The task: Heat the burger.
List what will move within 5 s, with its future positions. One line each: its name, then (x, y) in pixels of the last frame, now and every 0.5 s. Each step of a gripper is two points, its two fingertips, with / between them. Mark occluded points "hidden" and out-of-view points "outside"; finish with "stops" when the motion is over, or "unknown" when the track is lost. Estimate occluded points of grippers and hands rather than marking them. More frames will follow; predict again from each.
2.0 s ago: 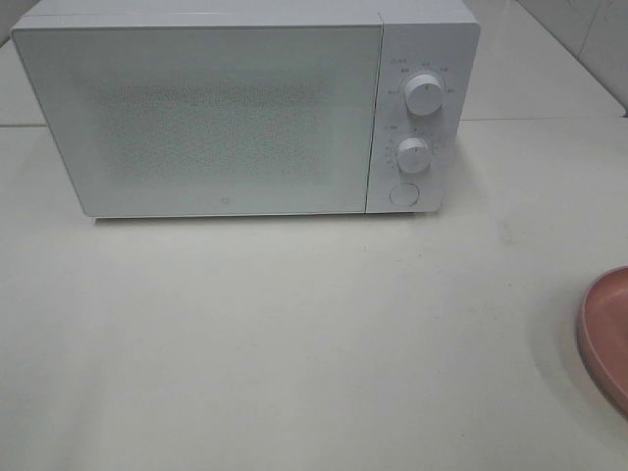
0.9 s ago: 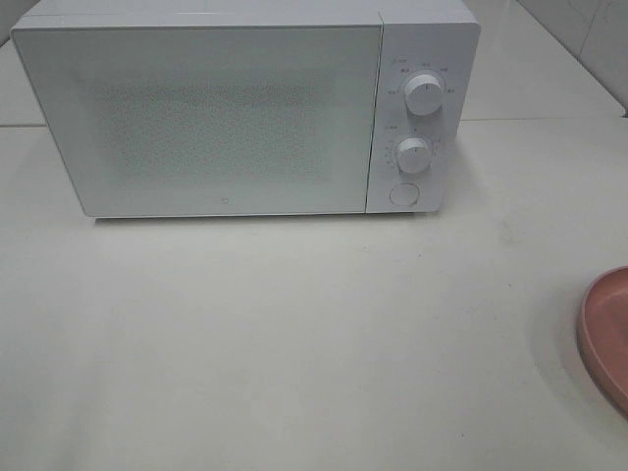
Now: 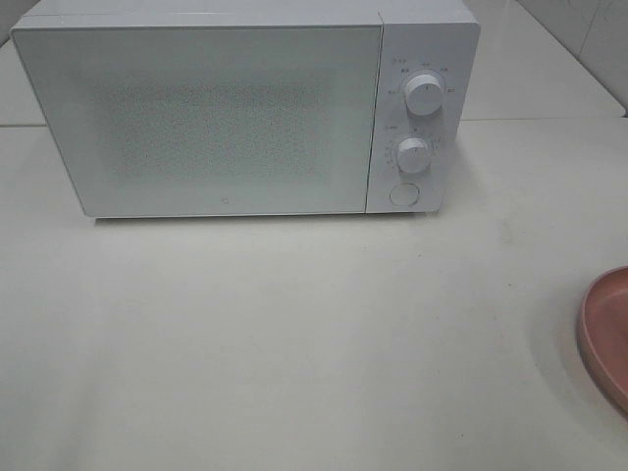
black robot gripper: outside outside (566, 86)/(574, 81) (562, 116)/(570, 109) (500, 157)/(508, 148) (433, 198)/(442, 191) (422, 190)/(443, 191) (440, 232)/(444, 220) (454, 238)/(457, 228) (436, 241)/(437, 230) (421, 221)/(422, 211)

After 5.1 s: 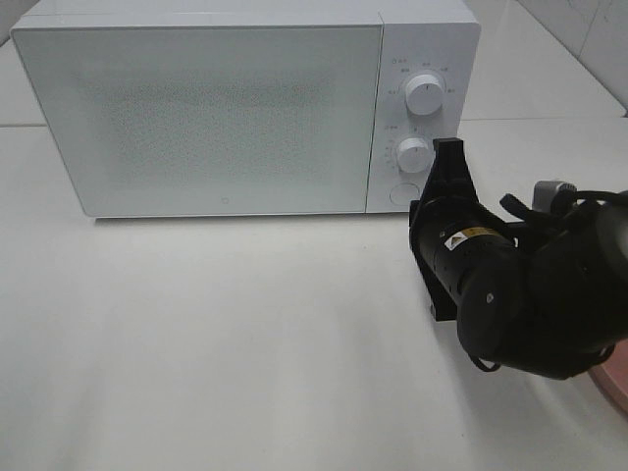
white microwave door: (208, 122) (208, 122) (208, 122) (208, 122) (208, 122) (208, 122) (206, 129) (180, 170) (104, 220) (47, 253) (42, 255)
black robot gripper: (418, 216)/(419, 206) (411, 212)/(412, 203) (404, 209)/(405, 200) (401, 205)/(402, 196) (402, 200)/(403, 191) (405, 198)/(406, 189) (401, 199)/(402, 190) (401, 198)/(402, 189) (400, 197)/(401, 188) (397, 189)/(397, 180) (384, 207)/(387, 199)

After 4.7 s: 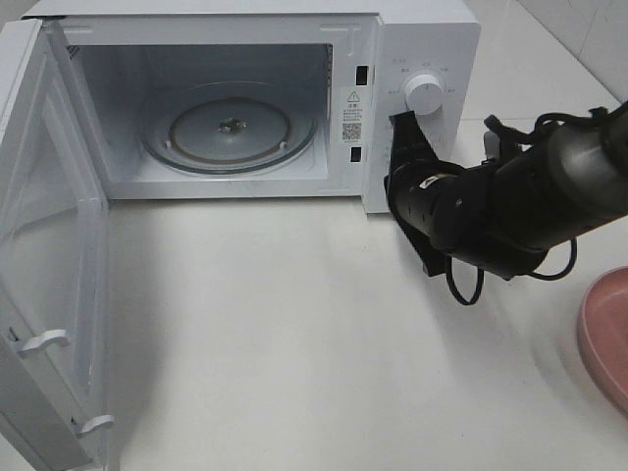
black robot gripper: (392, 190)/(392, 181) (378, 218)/(383, 211) (437, 263)/(453, 255) (496, 309)/(524, 299) (554, 354)/(595, 342) (572, 361)/(611, 349) (561, 377)/(597, 366) (549, 384)/(581, 373) (537, 389)/(566, 377) (565, 383)/(587, 373) (592, 378)/(604, 368)

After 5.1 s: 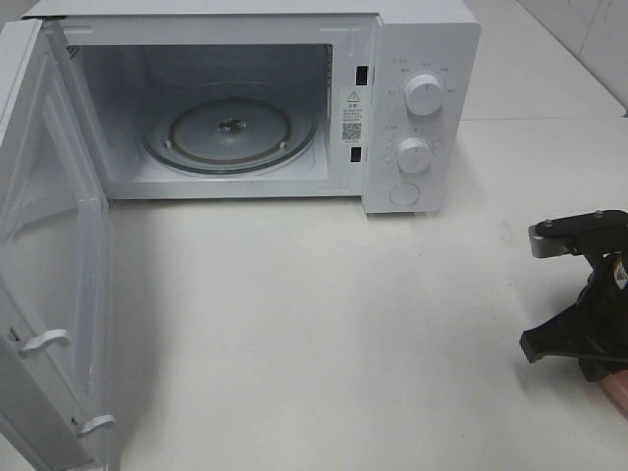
pink plate: (626, 348) (626, 345) (626, 336) (626, 306) (626, 296) (596, 305) (564, 314) (510, 330) (431, 345) (391, 315) (367, 286)
burger: hidden hidden hidden hidden hidden hidden hidden (507, 281) (407, 289) (364, 265) (340, 241)
black robot gripper: (592, 378)/(604, 368) (601, 383)/(612, 373) (619, 396)/(626, 385) (626, 373)/(626, 360) (626, 363)/(626, 345) (612, 352)/(614, 332) (596, 342)/(600, 319) (552, 338)/(556, 314) (473, 338)/(474, 315) (430, 307)/(428, 287) (408, 263)/(406, 242)

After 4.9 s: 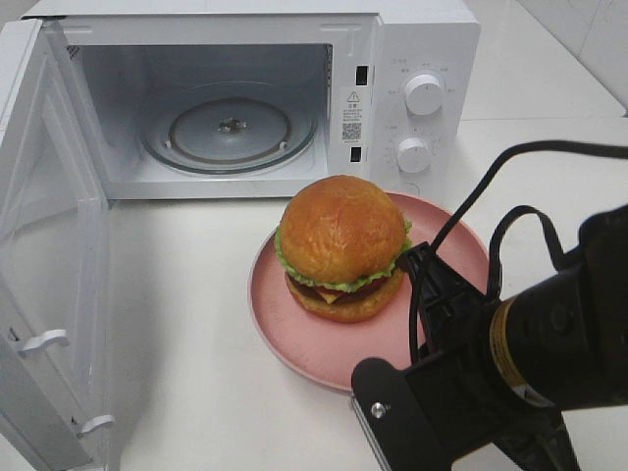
pink plate: (371, 292) (353, 260) (348, 250) (315, 241) (273, 213) (243, 187) (234, 173) (229, 163) (224, 152) (227, 132) (240, 119)
burger: (342, 248) (328, 214) (322, 205) (292, 199) (255, 173) (228, 149) (219, 136) (213, 124) (207, 112) (211, 94) (227, 85)
black robot gripper: (410, 274)/(408, 252) (401, 221)/(398, 201) (399, 208)/(396, 188) (361, 203)/(358, 183) (314, 176)/(311, 158) (278, 150)/(275, 132) (265, 138)/(262, 120) (260, 132)/(258, 115) (255, 126)/(253, 110) (256, 113)/(254, 98) (266, 105)/(265, 91)

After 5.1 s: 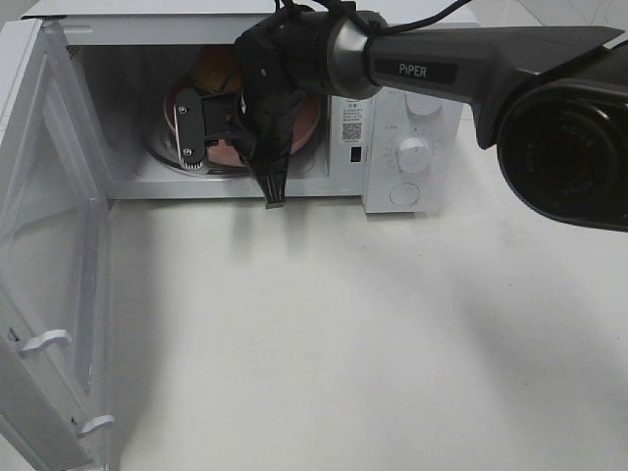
black robot gripper: (269, 104)/(267, 90) (265, 108)/(263, 94) (264, 130)/(263, 78) (267, 157)/(269, 67) (276, 192)/(283, 64) (319, 216)/(346, 107) (391, 248)/(447, 151) (534, 304)/(598, 220) outside outside outside

